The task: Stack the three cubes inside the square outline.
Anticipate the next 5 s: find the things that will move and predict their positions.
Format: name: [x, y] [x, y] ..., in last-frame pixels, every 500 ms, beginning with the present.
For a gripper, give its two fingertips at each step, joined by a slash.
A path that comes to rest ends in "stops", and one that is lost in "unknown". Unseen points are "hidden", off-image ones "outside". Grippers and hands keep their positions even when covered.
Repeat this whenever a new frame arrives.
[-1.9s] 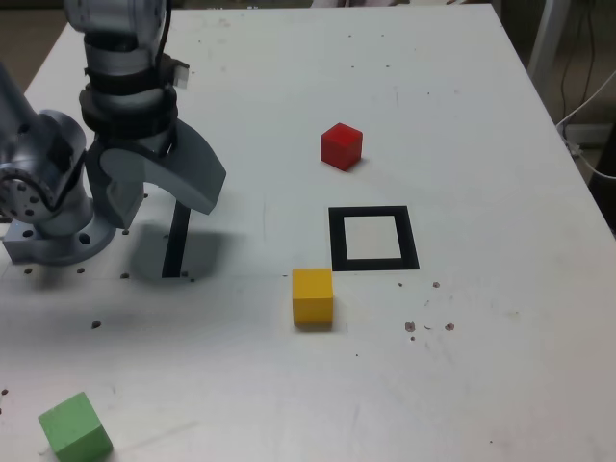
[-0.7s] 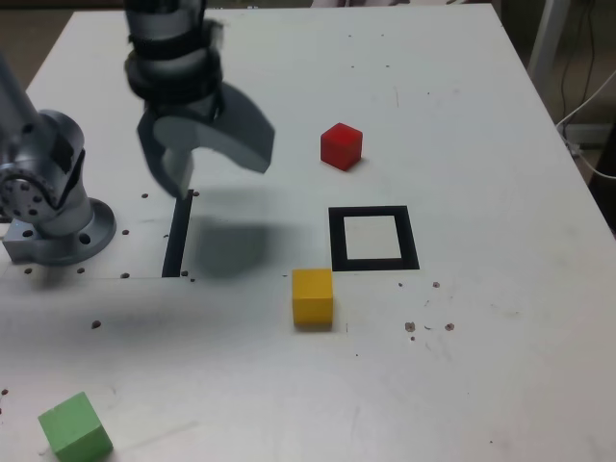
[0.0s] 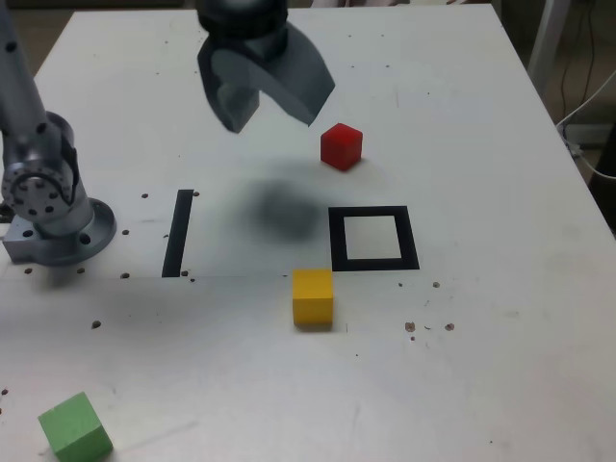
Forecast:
red cube: [342, 146] [342, 146] [342, 146] [339, 147] [335, 148] [337, 157] [349, 179] [359, 203] [366, 221] [370, 225] [370, 226]
gripper: [326, 143]/[250, 122] [358, 140]/[291, 114] [369, 155]/[310, 129] [349, 171]/[315, 155] [337, 167]/[317, 158] [346, 167]/[325, 158] [364, 183]/[339, 178] [372, 225]/[345, 222] [377, 243]/[350, 240] [393, 249]/[354, 243] [424, 252]/[344, 240]

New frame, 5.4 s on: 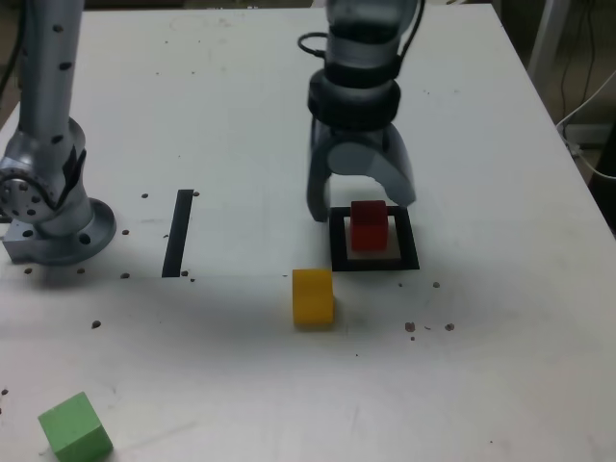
yellow cube: [313, 296] [313, 296] [313, 296] [313, 296] [313, 296] [297, 283] [303, 219] [342, 184] [359, 184] [369, 189] [372, 194]
gripper: [412, 216]/[329, 209] [376, 240]/[286, 229] [351, 299]/[257, 280] [350, 341]/[272, 321] [313, 342]/[285, 335] [310, 340]/[282, 333] [305, 262]/[277, 256] [354, 226]/[326, 220] [374, 224]/[347, 218] [381, 231]/[354, 224] [379, 235]/[353, 229]

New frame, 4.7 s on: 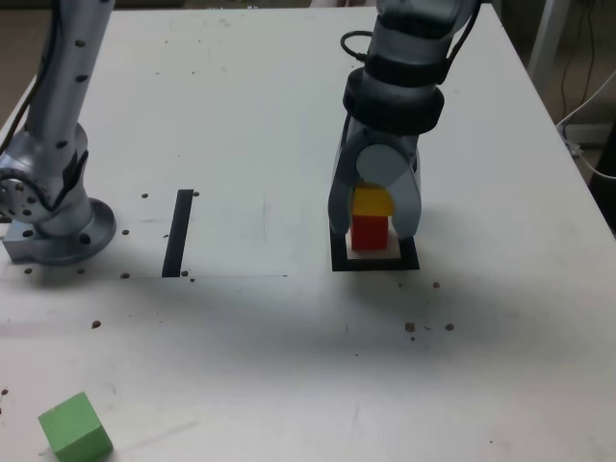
gripper: [382, 234]/[356, 228] [393, 240]/[352, 230] [426, 252]/[341, 231] [384, 202]/[291, 190] [246, 222]/[146, 211] [179, 259]/[71, 240] [98, 349]/[16, 286] [48, 443]/outside outside/[25, 383] outside/[42, 426] outside/[60, 437]

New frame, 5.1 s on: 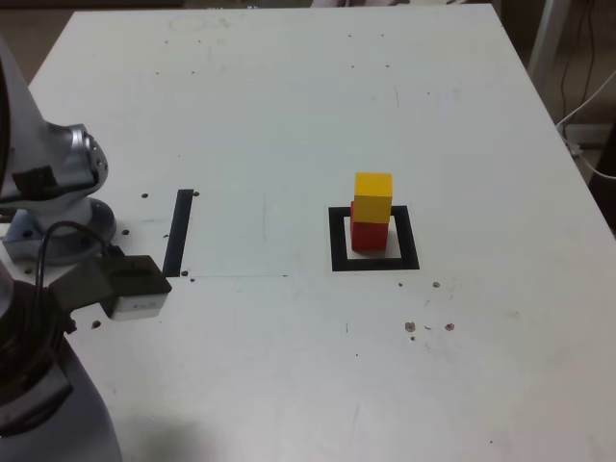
green cube: hidden hidden hidden [236, 187] [264, 178] [312, 164] [360, 149] [371, 152] [374, 160] [376, 167] [378, 170]
gripper: outside/[61, 437] outside/[61, 437] [99, 397]/[80, 373] [201, 246]/[171, 232] [297, 172]/[263, 168] [366, 160]/[335, 157] [387, 165]/[358, 162] [389, 176]/[360, 172] [390, 178]/[363, 174] [442, 188]/[360, 175] [446, 186]/[353, 172]

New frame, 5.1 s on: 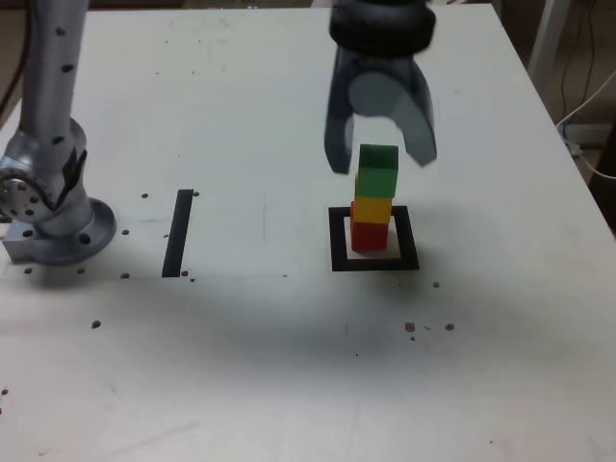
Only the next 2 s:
gripper: [445, 175]/[351, 163] [339, 119]/[242, 114] [256, 176]/[167, 167] [223, 221]/[138, 210] [226, 219]/[142, 209]

